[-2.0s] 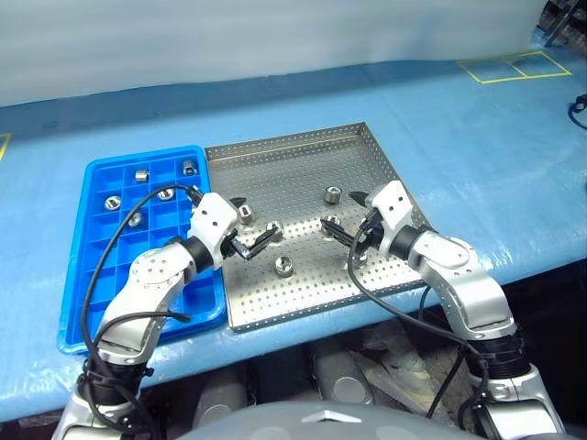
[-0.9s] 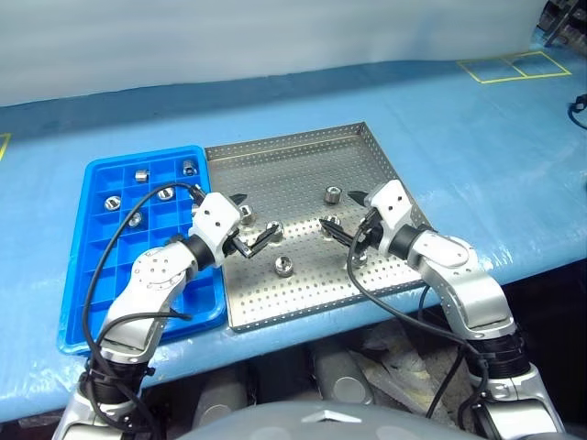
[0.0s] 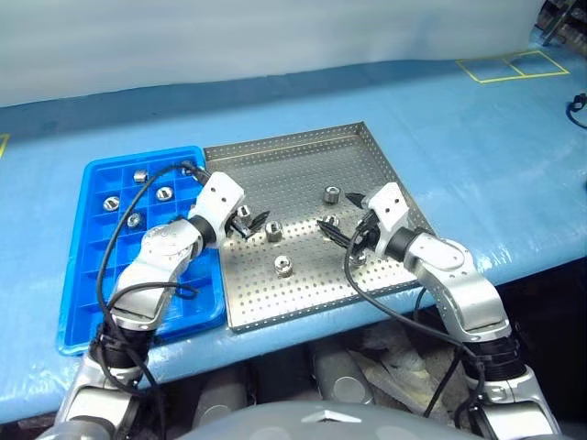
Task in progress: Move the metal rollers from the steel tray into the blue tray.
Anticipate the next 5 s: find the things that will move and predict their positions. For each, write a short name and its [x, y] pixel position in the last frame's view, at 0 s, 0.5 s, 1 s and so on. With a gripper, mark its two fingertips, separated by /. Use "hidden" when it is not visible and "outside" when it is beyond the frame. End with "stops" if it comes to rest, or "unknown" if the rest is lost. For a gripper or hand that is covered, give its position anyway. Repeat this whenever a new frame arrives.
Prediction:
metal roller: [273, 231] [271, 231] [269, 231] [267, 232] [267, 232] [268, 232] [229, 192] [134, 223] [126, 233] [138, 236] [132, 239]
metal roller: [283, 267] [282, 267] [279, 267] [277, 267] [277, 267] [277, 267] [275, 266] [290, 266] [305, 267] stops
metal roller: [244, 214] [242, 215] hidden hidden hidden hidden [236, 216] [252, 214] [271, 212] stops
metal roller: [332, 194] [329, 194] [327, 194] [324, 193] [324, 193] [324, 193] [322, 193] [341, 197] hidden hidden [354, 201]
metal roller: [329, 225] [327, 225] [325, 224] [323, 224] [323, 224] [323, 224] [320, 225] [338, 226] hidden [355, 229] [352, 230]
metal roller: [357, 258] [354, 257] [351, 256] [349, 256] [349, 256] [349, 256] [347, 256] [363, 260] [379, 269] [377, 268] [374, 267]
left gripper: [238, 190]/[270, 211] [235, 188]/[267, 206] [243, 203]/[273, 223] [251, 218]/[279, 239] [260, 223]/[281, 238] [262, 225]/[279, 236] [223, 185]/[239, 197] [127, 217]/[146, 226] [117, 228]/[138, 233] [126, 231]/[150, 229] [235, 200]/[261, 221]
right gripper: [316, 220]/[345, 194] [318, 224]/[347, 199] [318, 222]/[347, 198] [317, 221]/[347, 196] [318, 220]/[348, 194] [318, 219]/[348, 193] [317, 217]/[347, 191] [294, 225]/[319, 191] [290, 225]/[314, 192] [295, 224]/[321, 192] [314, 219]/[343, 189]

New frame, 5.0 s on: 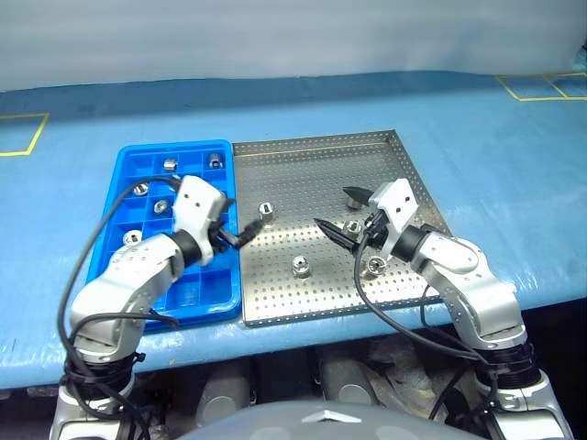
metal roller: [132, 239] [102, 258] [89, 269] [92, 268] [104, 258] [119, 247] [136, 237] [137, 237] [138, 236] [128, 242] [115, 251]
metal roller: [301, 267] [283, 267] [274, 267] [272, 260] [226, 256] [169, 252] [139, 253] [151, 256] [163, 260] hidden hidden
metal roller: [266, 213] hidden [234, 217] [235, 217] [245, 215] [258, 213] [271, 212] [271, 212] [271, 212] [265, 212] [256, 214]
metal roller: [354, 201] [332, 195] [319, 193] [321, 193] [332, 196] [346, 198] [360, 202] [361, 202] [361, 202] [355, 200] [344, 197]
metal roller: [352, 230] [329, 225] [318, 224] [320, 224] [330, 226] [342, 229] [354, 232] [355, 232] [356, 232] [350, 231] [340, 228]
metal roller: [374, 267] [356, 258] [346, 255] [347, 254] [355, 258] [365, 264] [376, 269] [377, 269] [378, 269] [373, 267] [365, 262]
left gripper: [235, 200]/[261, 221] [268, 235]/[289, 261] [270, 255]/[291, 277] [269, 253]/[286, 267] [221, 248]/[242, 260] [163, 244]/[188, 252] [131, 244]/[159, 250] [142, 247]/[172, 252] [150, 248]/[183, 253] [222, 210]/[253, 222] [252, 200]/[279, 214]
right gripper: [314, 219]/[343, 189] [331, 246]/[360, 216] [318, 257]/[343, 223] [318, 253]/[344, 219] [311, 250]/[335, 216] [302, 248]/[324, 213] [295, 247]/[316, 212] [297, 246]/[318, 211] [299, 245]/[320, 210] [305, 238]/[329, 204] [310, 234]/[336, 201]

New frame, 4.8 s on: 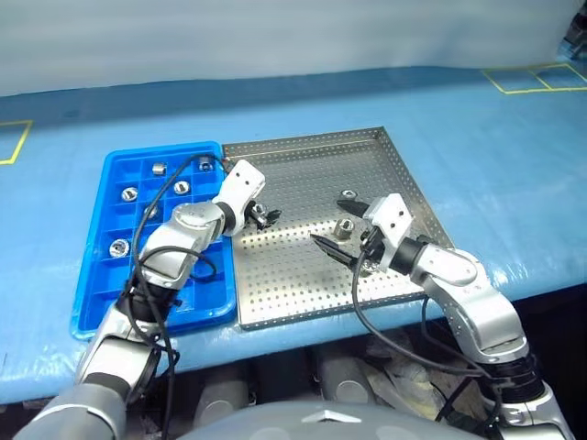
metal roller: [119, 248] [108, 256] [109, 255] [109, 255] hidden [149, 229] [148, 229] [150, 226] [149, 225] [139, 231] [132, 236]
metal roller: hidden [140, 273] [141, 273] hidden [146, 269] [164, 258] [176, 250] [172, 251] [169, 254] [161, 258] [155, 262]
metal roller: [259, 214] [251, 214] [252, 214] [256, 201] [197, 208] [127, 261] [113, 284] [129, 281] [133, 285] [125, 295] [119, 302]
metal roller: [348, 198] [338, 196] [338, 196] [338, 196] [341, 197] [363, 203] [376, 207] [376, 207] hidden hidden [360, 200]
metal roller: [368, 264] [360, 259] [361, 259] [361, 260] [362, 262] [378, 271] [388, 276] [388, 275] [387, 274] [382, 270] [377, 268]
left gripper: [254, 198]/[282, 212] [249, 203]/[275, 217] [249, 205]/[271, 216] [260, 190]/[277, 201] [202, 194]/[221, 205] [126, 246]/[152, 254] [111, 267]/[139, 272] [110, 247]/[151, 254] [158, 211]/[202, 226] [224, 209]/[261, 233] [275, 207]/[307, 240]
right gripper: [310, 235]/[336, 202] [310, 233]/[336, 201] [310, 232]/[336, 200] [308, 231]/[335, 200] [300, 233]/[327, 200] [289, 236]/[312, 202] [282, 237]/[302, 201] [282, 236]/[302, 199] [297, 221]/[320, 190] [320, 207]/[343, 187] [340, 198]/[363, 185]

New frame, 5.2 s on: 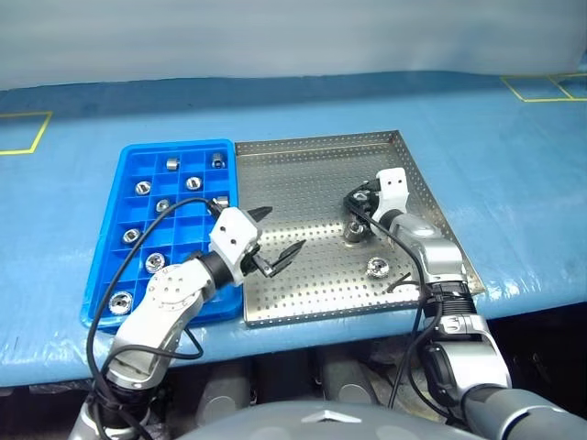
metal roller: [131, 236] [132, 235] [135, 233] [136, 233] [136, 234] [135, 234] [147, 227] [150, 224] stops
metal roller: [155, 262] [154, 262] hidden hidden hidden hidden [169, 254] [170, 252] [174, 248] stops
metal roller: [120, 302] [118, 302] hidden hidden hidden hidden [132, 292] [135, 288] [138, 283] stops
metal roller: [360, 199] [361, 197] [366, 202] [365, 200] [367, 198] [339, 186] [254, 182] [210, 201] [207, 204] [208, 215] [209, 219]
metal roller: [354, 232] [354, 232] [357, 233] [357, 234] [361, 232] [352, 225] hidden [354, 214] stops
metal roller: [377, 268] [378, 268] [381, 270] [382, 270] [382, 270] [379, 269] hidden [394, 276] stops
left gripper: [272, 208]/[305, 240] [236, 203]/[271, 230] [217, 199]/[256, 223] [218, 197]/[256, 221] [217, 198]/[255, 222] [191, 202]/[233, 224] [129, 227]/[178, 244] [141, 266]/[189, 280] [155, 257]/[202, 272] [156, 255]/[203, 271] [165, 246]/[212, 262]
right gripper: [345, 201]/[365, 186] [342, 188]/[362, 174] [342, 187]/[363, 175] [343, 199]/[365, 184] [351, 199]/[369, 185] [322, 189]/[341, 175] [236, 191]/[254, 173] [195, 212]/[209, 191] [193, 215]/[210, 194] [192, 221]/[211, 194] [208, 220]/[231, 188]

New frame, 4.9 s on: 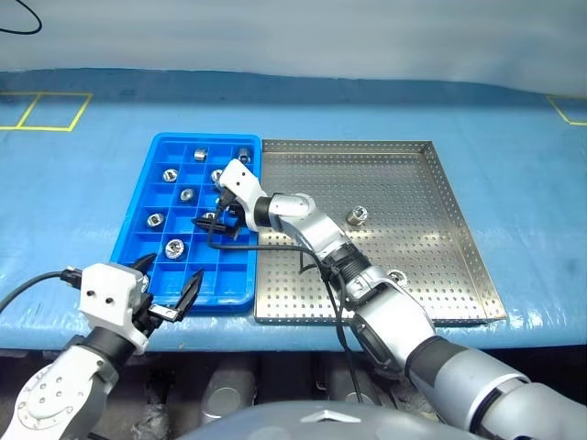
metal roller: [155, 220] [144, 227] [131, 233] [134, 232] [136, 232] [134, 232] [151, 222] [148, 224] [142, 227] [136, 231] [134, 232]
metal roller: [174, 248] hidden hidden [157, 258] hidden [156, 260] [170, 251] [168, 252] [164, 254] [160, 257] [159, 258]
metal roller: [138, 283] hidden hidden hidden hidden [119, 299] [134, 286] [131, 287] [127, 291] [122, 295] hidden
metal roller: [209, 219] hidden hidden hidden hidden [189, 226] [204, 221] [202, 221] hidden hidden hidden
metal roller: [357, 215] [347, 213] [337, 210] [346, 209] [347, 207] [267, 199] [217, 240] [226, 244] [225, 248] [224, 253] [223, 254]
metal roller: [396, 279] [387, 275] [376, 270] [379, 271] [380, 271] hidden [390, 277] [388, 276] hidden hidden [379, 269]
left gripper: [156, 254]/[204, 269] [201, 213]/[244, 235] [238, 194]/[275, 222] [233, 201]/[270, 228] [225, 199]/[262, 225] [119, 207]/[169, 225] [114, 246]/[163, 262] [138, 252]/[182, 269] [189, 239]/[229, 261] [241, 225]/[275, 252] [247, 226]/[279, 253]
right gripper: [191, 220]/[214, 187] [275, 218]/[301, 190] [320, 209]/[350, 191] [322, 204]/[351, 190] [328, 203]/[352, 190] [244, 203]/[261, 188] [196, 250]/[210, 230] [205, 254]/[221, 234] [275, 255]/[289, 229] [344, 257]/[357, 225] [358, 273]/[374, 247]

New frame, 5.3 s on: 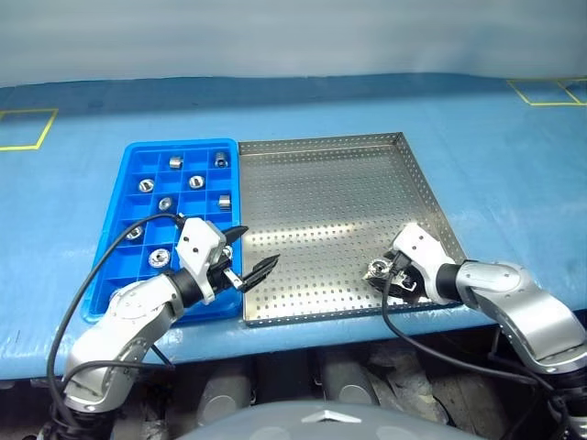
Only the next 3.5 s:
metal roller: [134, 233] [133, 233] [139, 229] [147, 224] [156, 219] [159, 218] [148, 225] [118, 243]
metal roller: [160, 258] [159, 258] [164, 256] [171, 251] [178, 246] [181, 244] [171, 251] [145, 268]
metal roller: [120, 298] [120, 298] hidden hidden [140, 280] hidden hidden [108, 312]
metal roller: hidden hidden [194, 224] [201, 221] [208, 218] [211, 217] [202, 222] [175, 234]
metal roller: [223, 254] [223, 254] [227, 252] hidden hidden hidden [243, 247] hidden
metal roller: [379, 269] [370, 260] [280, 221] [231, 235] [198, 265] [197, 272] [200, 274] hidden
left gripper: [248, 228]/[280, 255] [245, 229]/[276, 256] [189, 256]/[227, 279] [162, 276]/[204, 295] [145, 291]/[190, 307] [158, 272]/[202, 292] [197, 235]/[238, 260] [257, 193]/[291, 218]
right gripper: [366, 279]/[383, 256] [357, 267]/[374, 248] [267, 231]/[280, 209] [219, 247]/[231, 223] [187, 276]/[199, 251] [194, 250]/[209, 217] [240, 216]/[260, 184] [327, 216]/[354, 197]

